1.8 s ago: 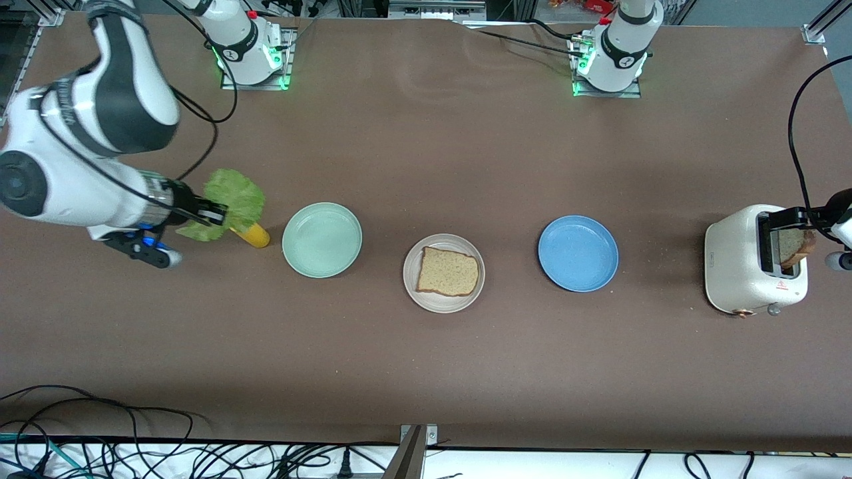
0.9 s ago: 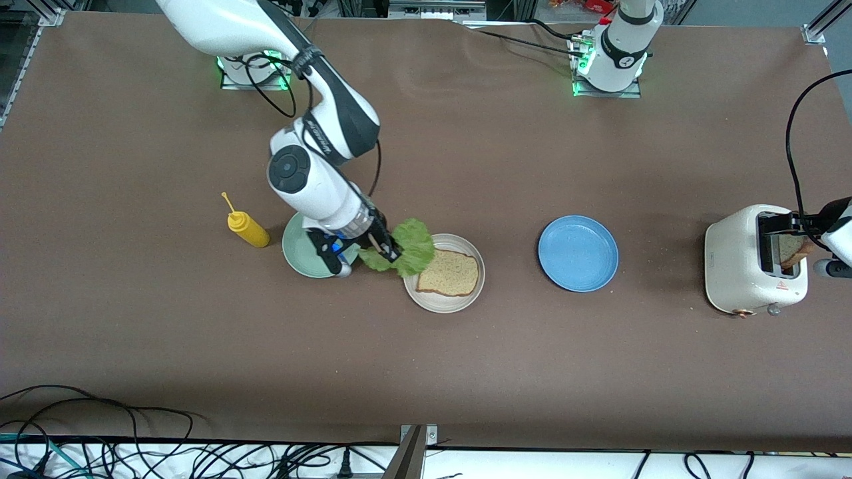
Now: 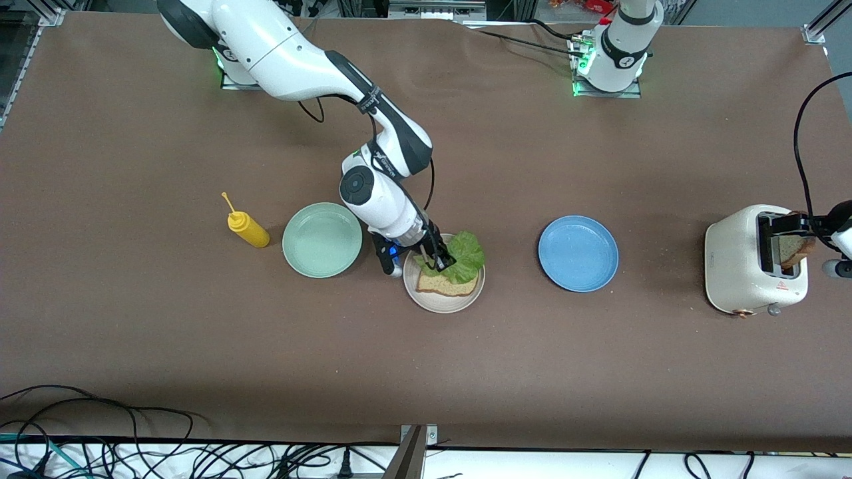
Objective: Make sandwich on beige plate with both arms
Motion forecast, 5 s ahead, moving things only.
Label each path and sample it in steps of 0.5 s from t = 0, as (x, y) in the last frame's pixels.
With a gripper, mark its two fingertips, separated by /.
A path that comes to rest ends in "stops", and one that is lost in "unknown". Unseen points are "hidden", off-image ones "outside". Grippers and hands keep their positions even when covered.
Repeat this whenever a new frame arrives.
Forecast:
slice of bread: (795, 243) (795, 242) (795, 240) (795, 239) (795, 240) (795, 240) (797, 241) (801, 242) (790, 246) (774, 245) (758, 243)
robot's left gripper: (773, 231)/(823, 235) (772, 232)/(821, 236) (781, 236)/(830, 243) (796, 237)/(843, 243) (785, 239)/(829, 244) (787, 241)/(807, 243) (797, 242)/(803, 243) (815, 240)/(820, 241) (797, 245)/(802, 246) (733, 239)/(737, 241) (733, 239)/(737, 241)
robot's right gripper: (450, 259)/(452, 264) (430, 261)/(443, 286) (383, 249)/(407, 276) (299, 247)/(336, 265) (223, 240)/(267, 247) (159, 225)/(203, 218) (145, 222)/(178, 204) (149, 225)/(171, 197) (182, 239)/(192, 204) (225, 248)/(228, 212) (248, 243)/(248, 209)

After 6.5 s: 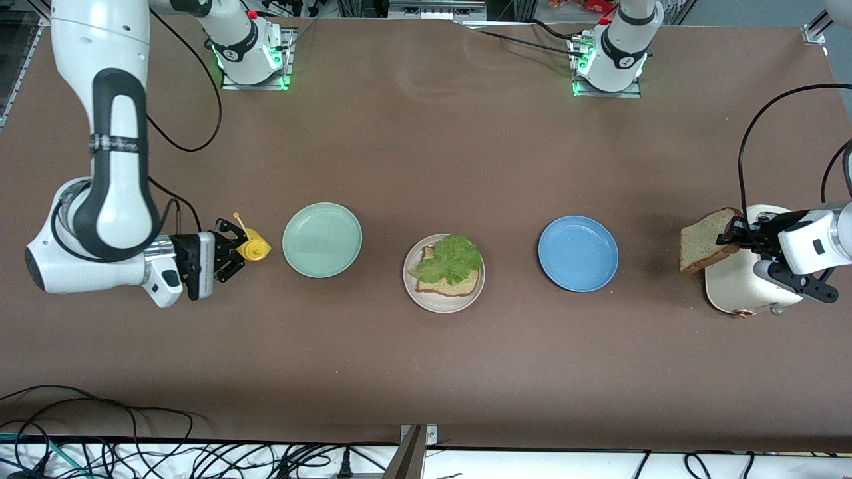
yellow mustard bottle: (252, 245) (308, 236) (339, 217) (347, 210) (358, 208) (363, 206) (343, 205) (309, 203) (281, 210) (252, 217) (235, 222)
slice of bread: (710, 239) (656, 238) (619, 241) (620, 241) (620, 241) (620, 241) (620, 241) (605, 241) (559, 241) (512, 241) (473, 243)
robot's left gripper: (719, 239)/(722, 241) (630, 237)/(633, 238) (628, 242)/(631, 244) (627, 242)/(630, 244) (627, 242)/(630, 244) (627, 242)/(630, 244) (627, 242)/(630, 244) (623, 243)/(626, 244) (594, 244)/(597, 245) (539, 240)/(542, 241) (472, 244)/(474, 244)
robot's right gripper: (262, 248)/(262, 244) (302, 241)/(303, 237) (335, 231)/(337, 228) (353, 222)/(355, 219) (371, 218)/(372, 216) (369, 219)/(370, 217) (351, 218)/(353, 216) (315, 219)/(319, 216) (269, 228)/(272, 225) (257, 230)/(258, 226) (240, 221)/(240, 217)

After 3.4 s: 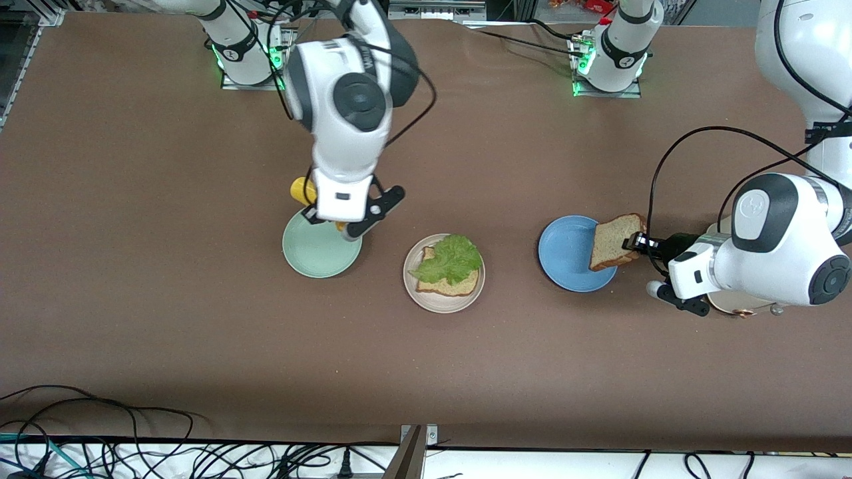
yellow mustard bottle: (317, 201) (289, 208) (260, 215) (233, 222) (241, 222) (248, 223) stops
slice of bread: (618, 241) (571, 241) (525, 241) (480, 241) (457, 247) (435, 253) (437, 256) stops
robot's left gripper: (624, 243)/(627, 244) (608, 244)/(611, 246) (559, 241)/(562, 242) (486, 243)/(488, 243) (452, 249)/(455, 249) (442, 254)/(445, 254) (443, 258)/(446, 258) (444, 266)/(466, 264) (462, 281)/(488, 276) (506, 300)/(535, 296) (556, 300)/(591, 300)
robot's right gripper: (328, 217)/(331, 215) (279, 227)/(282, 224) (263, 229)/(264, 226) (244, 225)/(244, 221) (246, 219)/(246, 216) (258, 223)/(257, 220) (258, 231)/(258, 227) (244, 247)/(241, 218) (206, 255)/(202, 219) (182, 254)/(180, 214) (169, 243)/(178, 203)

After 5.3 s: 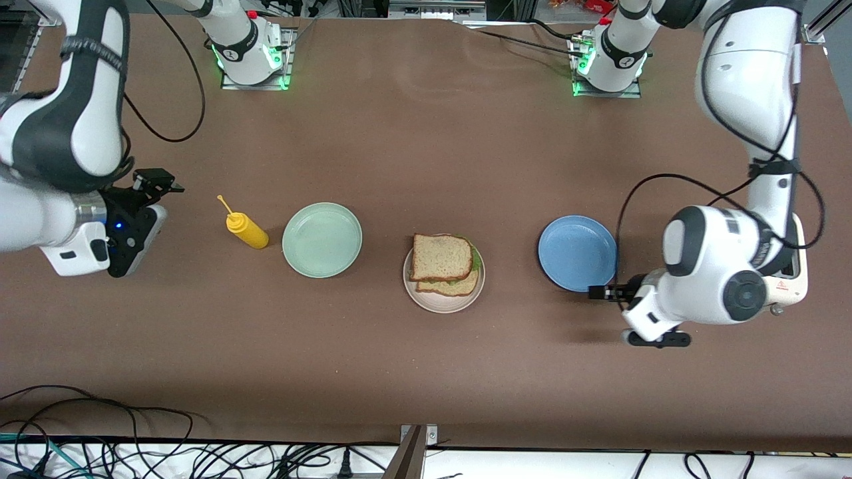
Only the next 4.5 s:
robot's left gripper: (589, 292)/(626, 294) (654, 279)/(698, 281) (678, 241)/(727, 244) (701, 181)/(754, 183) (706, 144)/(760, 147) (701, 134)/(755, 139) (710, 143)/(764, 146) (711, 153)/(764, 156) (710, 158)/(763, 161) (710, 163)/(763, 166)
robot's right gripper: (157, 228)/(179, 189) (136, 205)/(175, 177) (118, 172)/(167, 164) (60, 151)/(114, 148) (69, 145)/(119, 151) (67, 147)/(117, 154) (67, 163)/(117, 169) stops

